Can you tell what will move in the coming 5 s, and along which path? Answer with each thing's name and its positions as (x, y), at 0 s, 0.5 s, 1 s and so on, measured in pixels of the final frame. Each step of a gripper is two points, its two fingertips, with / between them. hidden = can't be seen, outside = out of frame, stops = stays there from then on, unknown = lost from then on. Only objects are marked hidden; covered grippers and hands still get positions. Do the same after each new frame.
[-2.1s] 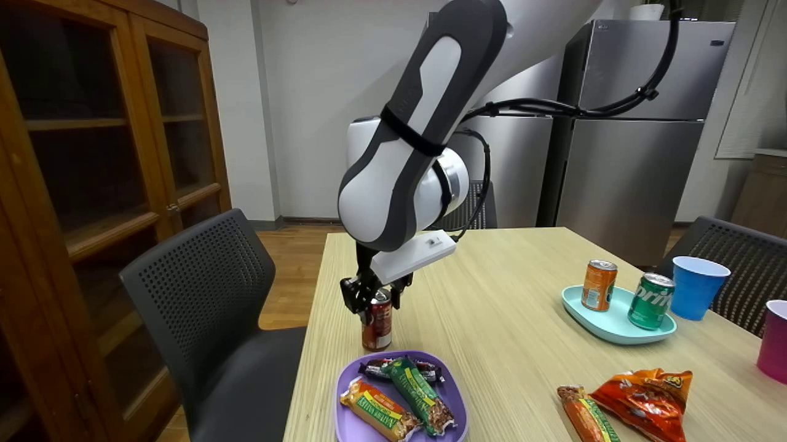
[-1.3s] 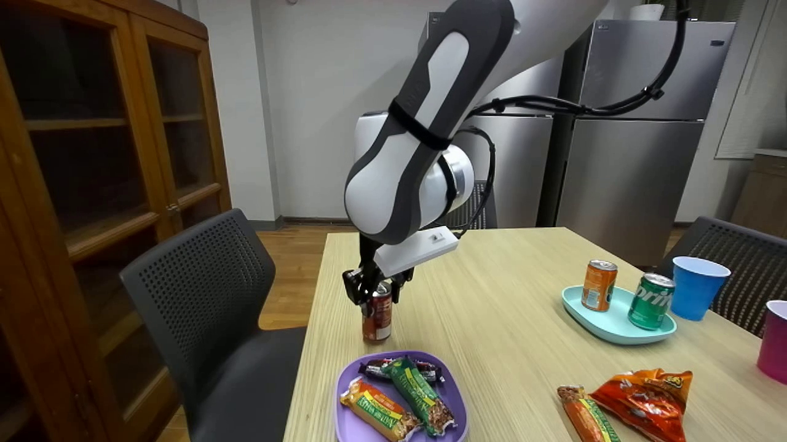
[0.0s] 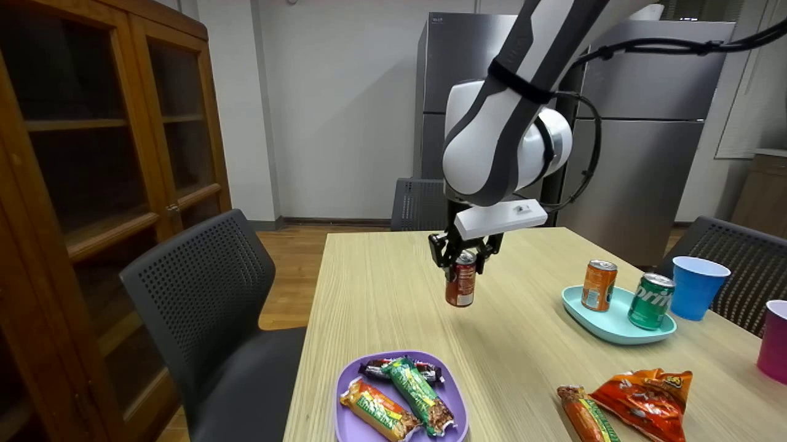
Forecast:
dark red soda can: (461, 279) (503, 280) (545, 280) (585, 281) (596, 286) (607, 291) (613, 295) (612, 299) stops
gripper: (476, 271)/(451, 279) (522, 274)/(493, 280) (566, 274)/(535, 278) (605, 276)/(572, 278) (636, 276)/(601, 275) (639, 288)/(604, 283) (634, 299)/(600, 292) (633, 303)/(600, 296) (636, 302)/(595, 295) (632, 286)/(583, 280) (653, 275)/(599, 276)

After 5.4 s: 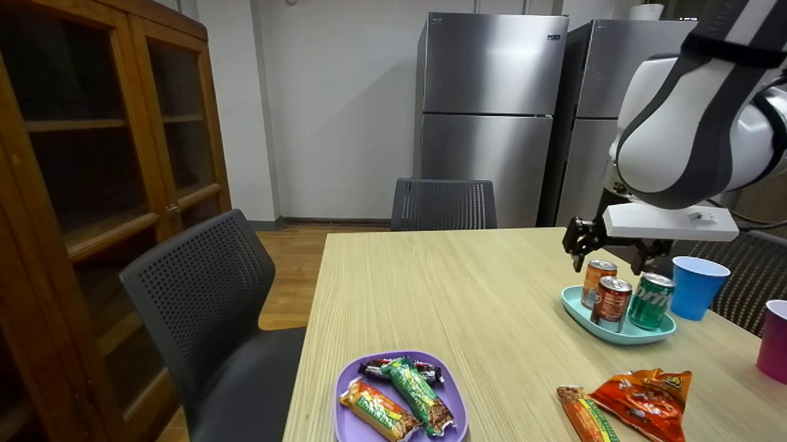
gripper: (632, 270)/(579, 270) (592, 288)/(541, 284) (586, 306)/(539, 303) (585, 306)/(537, 303) (585, 306)/(537, 303) (588, 312)/(542, 311) (603, 344)/(557, 345) (621, 376)/(573, 380) (623, 395)/(574, 403) (623, 412)/(573, 420) (613, 417)/(564, 424)

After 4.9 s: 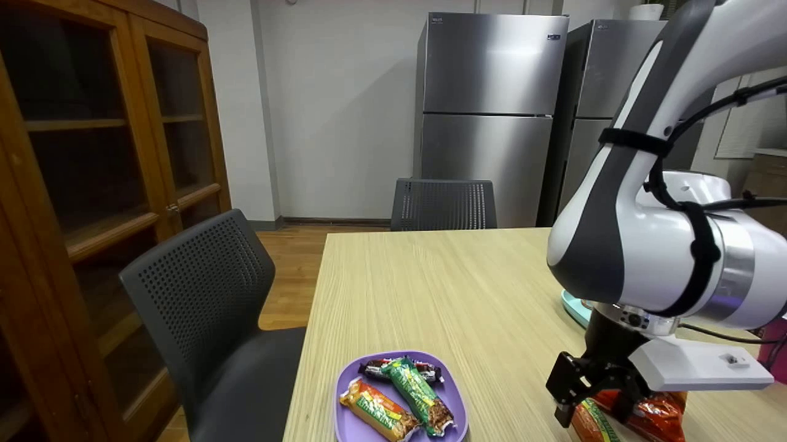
orange granola bar: (589, 421) (589, 421) (586, 420) (570, 408) (530, 378) (481, 373) (437, 374) (408, 382) (406, 392) (403, 401) (402, 405)
gripper: (614, 416)/(565, 423) (608, 424)/(567, 430) (599, 426)/(577, 429) (577, 406)/(556, 410) (534, 375)/(515, 381) (483, 367)/(467, 379) (439, 367)/(423, 379) (411, 374)/(394, 386) (405, 389)/(388, 402) (409, 388)/(380, 411) (397, 369)/(356, 392)

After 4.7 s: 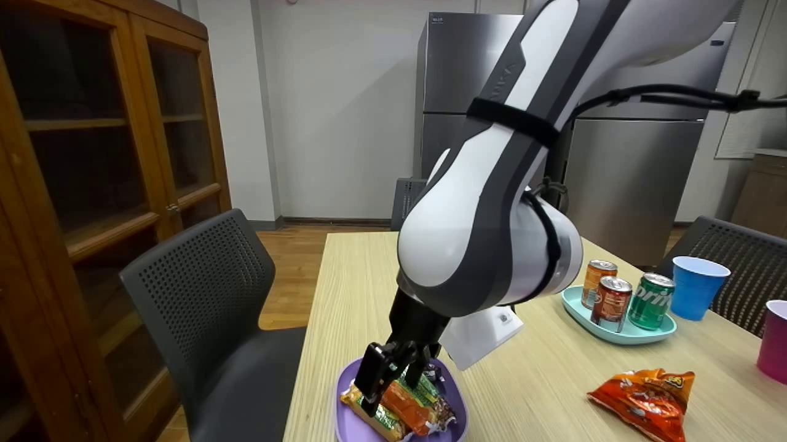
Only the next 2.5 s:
gripper: (407, 383)/(371, 410) (406, 362)/(365, 382) (458, 336)/(423, 357) (519, 319)/(486, 341) (576, 322)/(538, 340) (594, 332)/(553, 347)

